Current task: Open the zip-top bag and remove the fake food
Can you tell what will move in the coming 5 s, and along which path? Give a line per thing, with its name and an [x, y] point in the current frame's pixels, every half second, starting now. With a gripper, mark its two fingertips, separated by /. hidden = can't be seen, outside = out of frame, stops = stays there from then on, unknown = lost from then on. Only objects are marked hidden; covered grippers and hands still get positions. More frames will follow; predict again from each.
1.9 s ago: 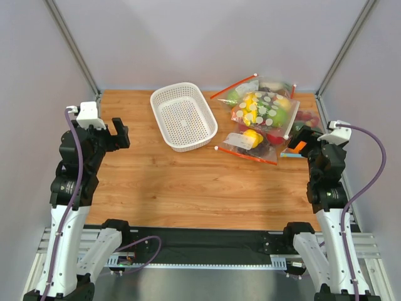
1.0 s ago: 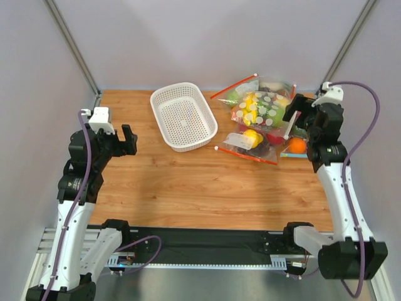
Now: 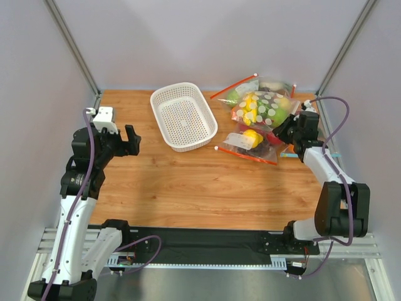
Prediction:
polka-dot zip-top bag of fake food: [264, 110] [262, 110] [240, 127] [235, 142] [226, 153] [214, 161] [207, 184] [201, 194] [203, 192] [204, 194] [206, 184]
green apple: [278, 116] [273, 109] [250, 134] [245, 150] [236, 156] [225, 156] [214, 181] [206, 191] [207, 189] [208, 190] [209, 181]
pale yellow round fruit: [283, 104] [283, 102] hidden hidden hidden [235, 159] [227, 188] [221, 203] [221, 199] [223, 200] [226, 189]
robot's left gripper: [117, 135]/[139, 137] [123, 134]/[144, 138] [169, 129]/[186, 148] [204, 129]/[215, 153] [220, 132]/[229, 157] [224, 148]/[224, 148] [212, 178]/[212, 178] [204, 180]/[204, 180] [205, 181]/[205, 181] [206, 181]/[206, 181] [203, 171]/[202, 181]
robot's right gripper: [274, 130]/[276, 131] [270, 115]/[270, 115] [243, 114]/[243, 114] [233, 133]/[233, 133] [228, 132]/[228, 132] [219, 139]/[227, 137] [234, 143]/[250, 124] [220, 172]/[226, 150] [222, 178]/[226, 153] [206, 176]/[206, 173] [206, 161]/[206, 161]

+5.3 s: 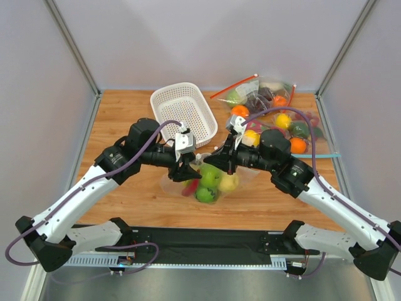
polka-dot zip-top bag of fake food: [207, 179] [209, 179] [206, 182] [209, 190] [209, 197] [209, 197] [208, 196] [207, 195] [205, 191] [202, 186] [198, 179]
green apple: [210, 176] [206, 177] [206, 180] [209, 188] [211, 194] [211, 194] [210, 193] [210, 191] [208, 188] [204, 183] [200, 178]
pale yellow round fruit: [228, 182] [223, 188] [223, 192] [227, 197] [227, 204] [226, 205] [225, 203] [225, 201] [223, 197] [219, 191] [215, 189]
robot's left gripper: [201, 164]/[202, 177] [195, 148]/[200, 161] [201, 161]/[201, 161] [204, 171]/[204, 171] [206, 181]/[206, 181] [206, 180]/[206, 180] [206, 178]/[206, 178] [206, 176]/[206, 176] [205, 172]/[205, 172] [200, 167]/[200, 167] [194, 158]/[194, 158]
robot's right gripper: [204, 159]/[204, 158] [200, 161]/[200, 161] [200, 164]/[200, 163] [205, 168]/[206, 167] [207, 173]/[208, 163] [201, 173]/[201, 167] [198, 173]/[199, 169] [199, 169]/[199, 168] [199, 167]/[200, 165] [201, 166]/[202, 164] [205, 167]/[206, 166]

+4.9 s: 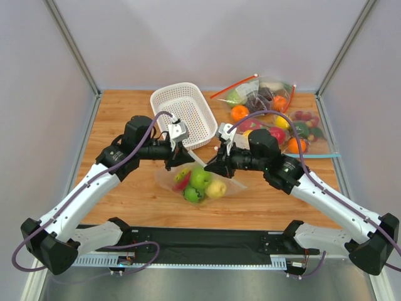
polka-dot zip-top bag of fake food: [198, 180] [194, 175] [189, 170] [187, 167] [189, 167] [193, 170] [193, 170] [195, 171] [198, 169] [211, 165] [218, 164]
green apple: [200, 178] [195, 173] [189, 167] [186, 164] [190, 165] [194, 167] [194, 167] [197, 170] [200, 167] [210, 161] [215, 160]
pale yellow round fruit: [216, 189] [210, 188] [203, 183] [202, 179] [206, 178] [209, 180] [209, 180] [210, 183] [211, 183] [220, 180] [229, 176]
robot's left gripper: [195, 159]/[195, 159] [187, 150]/[187, 150] [178, 142]/[178, 142] [174, 140]/[174, 140] [180, 143]/[180, 143] [184, 147]/[184, 147] [184, 147]/[184, 147] [188, 151]/[188, 151] [184, 143]/[188, 151] [181, 139]/[189, 146] [193, 154]/[203, 158]
robot's right gripper: [205, 167]/[205, 166] [211, 169]/[211, 169] [218, 176]/[219, 175] [223, 179]/[224, 178] [216, 165]/[225, 156] [212, 150]/[221, 143] [205, 155]/[214, 148] [199, 158]/[204, 152] [201, 154]/[201, 154] [213, 142]/[213, 142] [215, 141]/[215, 141]

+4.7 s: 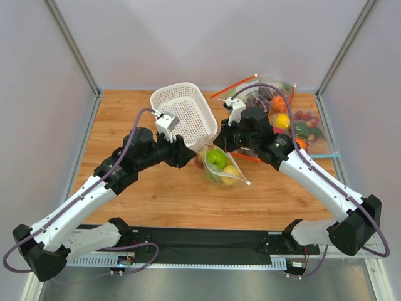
polka-dot zip-top bag of fake food: [219, 163] [218, 166] [216, 167] [211, 167] [208, 170] [208, 171] [205, 173] [206, 172] [206, 171] [204, 170] [202, 169]
green apple: [216, 159] [214, 162] [213, 163] [211, 164] [210, 165] [213, 166] [212, 167] [210, 166] [211, 163] [209, 160] [207, 159]
pale yellow round fruit: [230, 175] [228, 177] [226, 179] [220, 181] [211, 186] [211, 186] [209, 187] [211, 186] [215, 182] [216, 176] [216, 172]
robot's left gripper: [188, 148]/[196, 153] [196, 156]/[206, 159] [199, 161]/[205, 163] [197, 163]/[197, 163] [201, 158]/[201, 158] [205, 163]/[205, 163] [203, 162]/[203, 162] stops
robot's right gripper: [214, 142]/[214, 142] [212, 144]/[212, 144] [211, 146]/[211, 146] [217, 142]/[217, 142] [224, 143]/[224, 143] [227, 150]/[237, 147] [209, 156]/[219, 150] [205, 163]/[215, 158] [204, 165]/[218, 157] [198, 163]/[214, 155] [197, 159]/[210, 152]

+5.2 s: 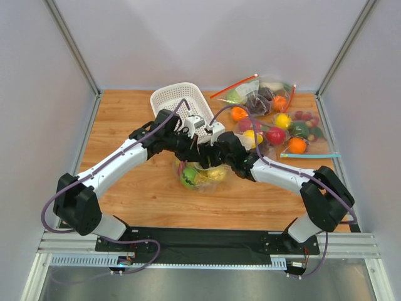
green apple: [207, 158] [206, 151] [213, 145] [216, 117] [202, 118] [201, 129] [203, 130] [203, 131] [204, 131] hidden [204, 130]
pale yellow round fruit: [216, 172] [212, 175] [209, 176] [208, 177] [207, 178] [207, 179] [206, 179] [206, 179] [206, 180] [205, 180] [202, 182]
robot's left gripper: [200, 160]/[200, 160] [195, 156]/[195, 156] stops
robot's right gripper: [198, 159]/[211, 153] [202, 155]/[215, 149] [210, 150]/[223, 143] [213, 113]/[226, 109] [198, 121]/[210, 119] [194, 123]/[210, 120] [211, 112]/[230, 107] [200, 153]/[215, 143] [199, 159]/[209, 153] [197, 168]/[207, 162] [196, 176]/[208, 169]

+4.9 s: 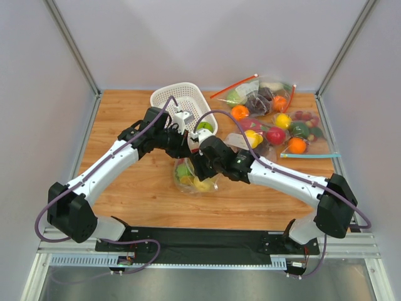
polka-dot zip-top bag of fake food: [195, 169] [194, 172] [191, 172] [188, 172] [187, 172] stops
pale yellow round fruit: [203, 182] [200, 184] [197, 184] [187, 187] [182, 185] [178, 183] [176, 182] [185, 176] [201, 162] [216, 141] [213, 119]
robot's right gripper: [196, 173]/[208, 166] [192, 185]/[209, 175] [190, 187]/[208, 177] [183, 193]/[199, 180] [179, 195]/[194, 180] [172, 192]/[186, 176] [172, 187]/[181, 176] [183, 180]/[195, 170] [198, 176]/[210, 165] [217, 155]/[232, 148] [210, 122]/[223, 116]

